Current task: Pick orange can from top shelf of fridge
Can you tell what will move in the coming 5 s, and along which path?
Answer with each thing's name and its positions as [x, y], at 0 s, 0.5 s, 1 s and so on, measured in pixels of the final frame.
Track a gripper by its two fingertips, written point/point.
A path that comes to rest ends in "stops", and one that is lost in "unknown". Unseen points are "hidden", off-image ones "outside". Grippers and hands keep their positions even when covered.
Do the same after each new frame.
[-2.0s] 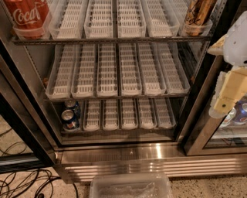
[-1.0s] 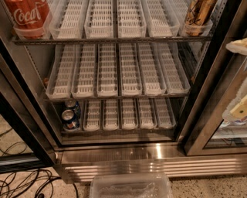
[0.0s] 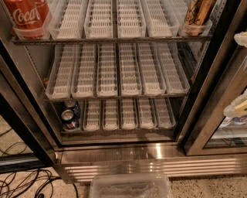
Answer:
robot gripper: [225, 112]/[235, 38] [212, 112]/[232, 38] [184, 112]/[223, 44] [167, 94]/[221, 38] [162, 72]/[230, 24] [171, 56]/[245, 9] [176, 49]/[245, 5] [176, 41]/[245, 1] [175, 33]/[245, 0] [181, 28]/[245, 3] [181, 28]/[242, 8]

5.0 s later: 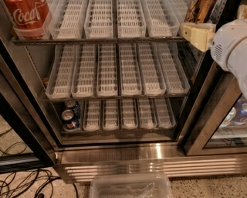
robot gripper: [181, 28]/[242, 8] [179, 31]/[240, 10] [176, 30]/[240, 10] [174, 29]/[240, 8] [171, 27]/[241, 7] [172, 25]/[233, 8] [170, 27]/[212, 12] [162, 24]/[225, 3] [164, 25]/[224, 5] [166, 21]/[226, 3] [167, 18]/[227, 1]

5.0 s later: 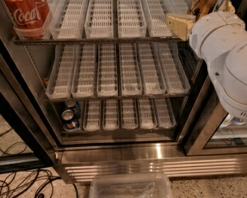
orange can: [200, 15] [200, 15] [200, 15] [200, 15] [200, 15] [200, 15] [200, 15] [200, 15] [200, 15] [200, 14] [199, 9]
robot gripper: [167, 18]/[227, 1] [171, 14]/[226, 0] [173, 12]/[224, 0] [175, 11]/[222, 0] [178, 10]/[220, 1] [180, 11]/[218, 2] [183, 11]/[216, 3] [183, 10]/[217, 3] [184, 10]/[217, 3] [184, 9]/[217, 2] [183, 5]/[216, 1]

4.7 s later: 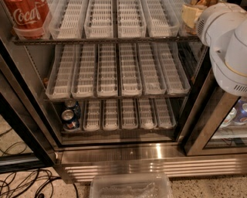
orange can: [200, 13] [199, 7] [195, 7] [189, 10] [183, 14] [184, 13] [183, 13] [183, 14] [183, 15] [161, 5] [153, 2]
robot gripper: [184, 9]/[217, 2] [183, 3]/[216, 0] [179, 3]/[212, 1] [173, 7]/[206, 2] [166, 11]/[200, 4] [166, 11]/[200, 3] [166, 11]/[200, 4] [165, 13]/[199, 5] [165, 14]/[199, 5] [144, 2]/[177, 0] [134, 0]/[168, 0]

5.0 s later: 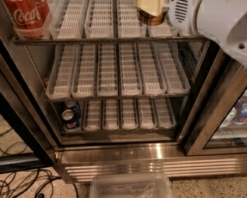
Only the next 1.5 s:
orange can: [153, 2] [151, 16] [150, 31] [149, 41]
robot gripper: [134, 0]/[168, 0] [132, 19]/[165, 12] [130, 37]/[161, 24] [129, 49]/[158, 32]

